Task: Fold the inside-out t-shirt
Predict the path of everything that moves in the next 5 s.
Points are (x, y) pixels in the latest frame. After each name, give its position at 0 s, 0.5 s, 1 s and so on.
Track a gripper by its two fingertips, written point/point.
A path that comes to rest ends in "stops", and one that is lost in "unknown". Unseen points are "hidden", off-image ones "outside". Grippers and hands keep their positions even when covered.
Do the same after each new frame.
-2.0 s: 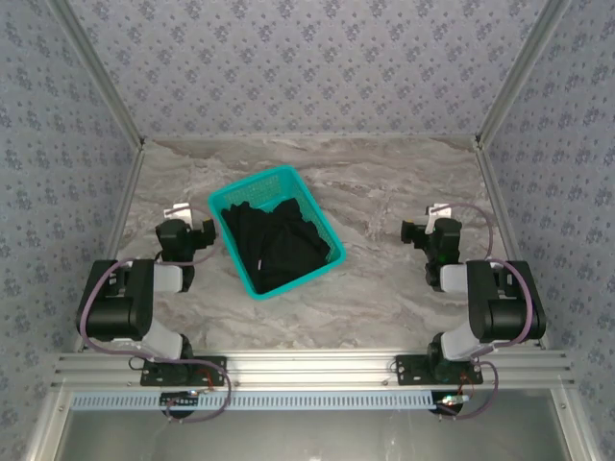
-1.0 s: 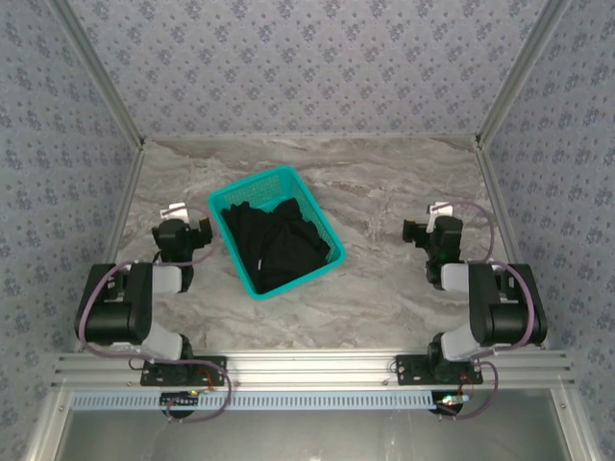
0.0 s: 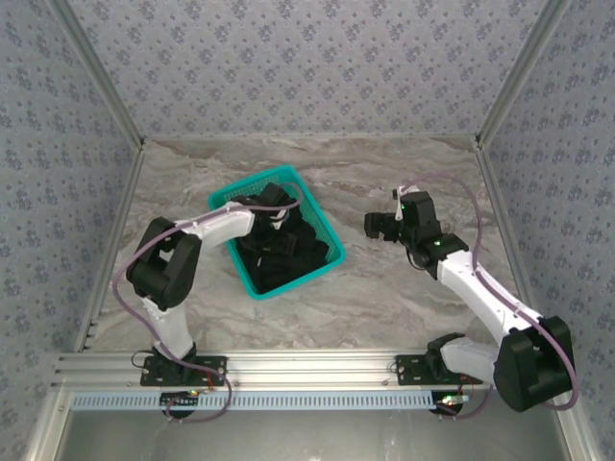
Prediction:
teal plastic basket: (277, 231) (277, 231) (277, 231) (277, 231) (277, 231) (277, 231) (273, 223) (247, 200) (201, 177) (185, 172) (176, 171)
black t-shirt: (276, 244) (282, 199) (325, 172) (354, 170) (378, 173) (413, 171) (394, 174) (391, 179) (387, 183) (384, 187) (381, 191)
robot's left gripper: (264, 247)/(288, 251) (275, 184)/(276, 185) (338, 126)/(340, 127) (355, 104)/(357, 105) (315, 103)/(330, 102) (206, 211)/(239, 201) (220, 237)/(229, 235) (188, 179)/(193, 178) (139, 178)/(144, 176) (119, 171)/(138, 164) (254, 165)/(273, 166)
robot's right gripper: (372, 218)/(406, 218) (387, 213)/(422, 216) (406, 203)/(442, 211) (336, 192)/(364, 180) (357, 142)/(359, 141) (428, 120)/(430, 120) (414, 133)/(416, 133) (412, 135)/(414, 135) (406, 140)/(408, 140) (402, 144)/(405, 144) (397, 156)/(399, 156)

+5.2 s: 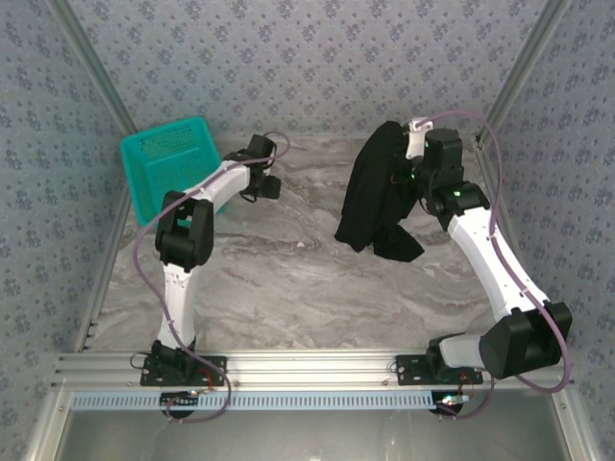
teal plastic basket: (173, 170) (154, 174) (149, 176) stops
black t-shirt: (380, 192) (359, 203) (346, 210) (344, 209) (343, 208) (326, 210) (319, 214) (319, 219) stops
robot's left gripper: (254, 189)/(272, 191) (219, 186)/(240, 186) (280, 241)/(302, 243) (303, 250)/(318, 252) (310, 249)/(310, 249) (243, 177)/(243, 177) (193, 161)/(193, 161) (228, 172)/(228, 172) stops
robot's right gripper: (392, 152)/(394, 152) (364, 157)/(366, 157) (374, 211)/(405, 208) (398, 246)/(423, 253) (415, 245)/(415, 245) (450, 163)/(450, 163) (479, 135)/(480, 136) (457, 124)/(461, 126) (323, 217)/(340, 209) (253, 272)/(266, 258) (248, 273)/(262, 257)

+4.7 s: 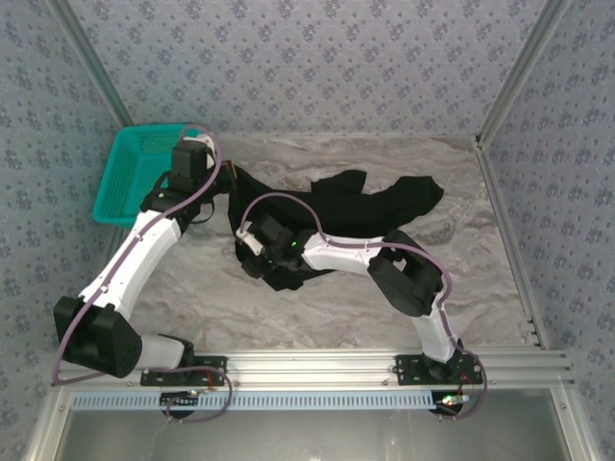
black t-shirt: (320, 222) (320, 222) (322, 219) (341, 222) (343, 223) (344, 225) (344, 224) (345, 221) (341, 228) (339, 233) (342, 233)
robot's left gripper: (229, 170)/(229, 170) (229, 170)/(229, 170) (227, 170)/(227, 170) (262, 197)/(274, 197) (274, 247)/(294, 251) (284, 237)/(304, 241) (282, 243)/(284, 243) (263, 205)/(263, 205) (148, 168)/(148, 168) (197, 106)/(197, 106) outside
robot's right gripper: (248, 266)/(258, 255) (251, 274)/(260, 264) (297, 241)/(298, 241) (410, 201)/(411, 201) (403, 209)/(403, 209) (401, 209)/(402, 209) (402, 209)/(402, 209) (409, 194)/(410, 194) (509, 163)/(509, 163) (491, 98)/(491, 98) outside

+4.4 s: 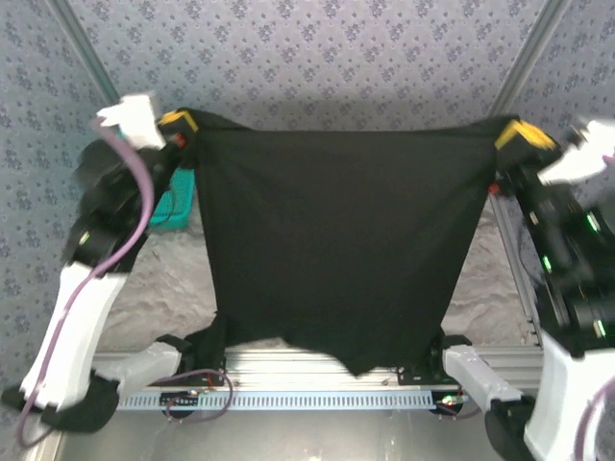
black t-shirt: (338, 233) (342, 233) (345, 233) (349, 233) (347, 230) (345, 227) (343, 224) (342, 223) stops
robot's left gripper: (183, 113)/(183, 113) (161, 6)/(161, 6) (216, 134)/(216, 134) (254, 289)/(259, 288) (244, 199)/(267, 192) (242, 192)/(261, 185) (218, 183)/(236, 173) (247, 179)/(269, 173) (334, 268)/(343, 281) (342, 266)/(351, 284) (343, 268)/(349, 280)
robot's right gripper: (513, 124)/(514, 124) outside (458, 128)/(459, 128) (437, 268)/(448, 274) (381, 226)/(400, 231) (383, 233)/(400, 240) (371, 202)/(387, 209) (386, 209)/(409, 214) (403, 222)/(425, 230) stops

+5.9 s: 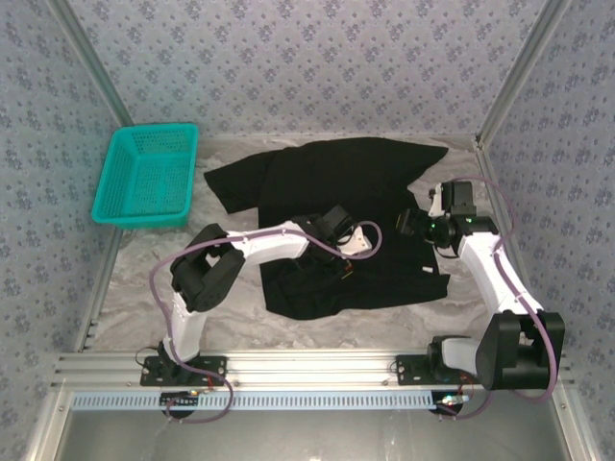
robot's left gripper: (347, 272)/(347, 272) (342, 250)/(342, 250) (340, 258)/(340, 258) (338, 254)/(340, 255) (335, 258)/(338, 260) (333, 264)/(335, 266) (332, 253)/(332, 253) (330, 250)/(330, 250) (323, 245)/(323, 245) (312, 232)/(318, 234) (314, 252)/(330, 275)
robot's right gripper: (402, 224)/(424, 232) (385, 236)/(408, 239) (383, 242)/(406, 244) (383, 244)/(406, 246) (382, 245)/(405, 247) (382, 245)/(404, 247) (378, 249)/(400, 251) (351, 270)/(368, 266) (367, 288)/(370, 288) (377, 293)/(377, 293) (375, 290)/(375, 290)

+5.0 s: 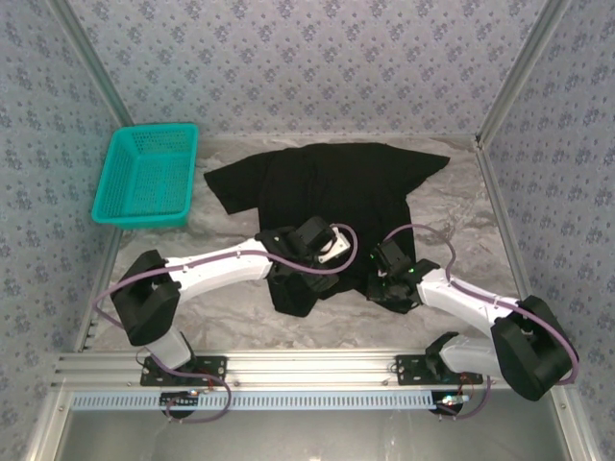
robot's left gripper: (314, 252)/(330, 275) (311, 243)/(323, 264) (320, 245)/(322, 247) (325, 241)/(325, 241) (326, 235)/(326, 235) (324, 216)/(324, 216) (330, 205)/(330, 205) (344, 202)/(344, 202) (331, 194)/(331, 194) (330, 208)/(330, 208) (331, 204)/(331, 204)
robot's right gripper: (375, 290)/(375, 290) (374, 289)/(375, 289) (374, 289)/(375, 289) (390, 283)/(391, 283) (341, 266)/(352, 260) (325, 254)/(330, 250) (320, 235)/(327, 231) (306, 228)/(316, 222) (305, 250)/(316, 242) (321, 222)/(333, 217) (324, 225)/(337, 219)

